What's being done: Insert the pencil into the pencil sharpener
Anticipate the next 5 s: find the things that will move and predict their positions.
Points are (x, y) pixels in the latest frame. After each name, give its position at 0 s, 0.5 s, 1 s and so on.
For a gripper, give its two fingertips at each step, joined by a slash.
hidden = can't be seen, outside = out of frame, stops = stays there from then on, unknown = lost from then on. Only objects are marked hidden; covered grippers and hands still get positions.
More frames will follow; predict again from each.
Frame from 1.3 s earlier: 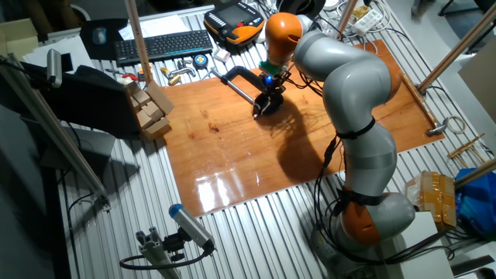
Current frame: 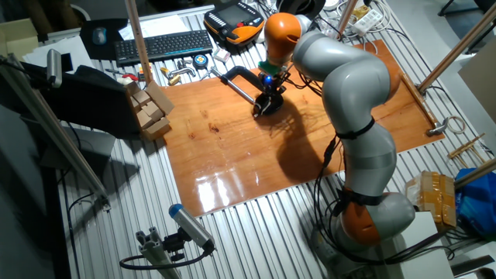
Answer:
gripper: (266, 93)/(271, 97) (267, 91)/(272, 94) (270, 87)/(274, 89) (276, 87)/(276, 87) (279, 87)/(279, 87) (279, 87)/(279, 87) (279, 87)/(279, 87) (279, 87)/(279, 87) (279, 87)/(279, 87) (282, 85)/(282, 85) (284, 84)/(284, 84)

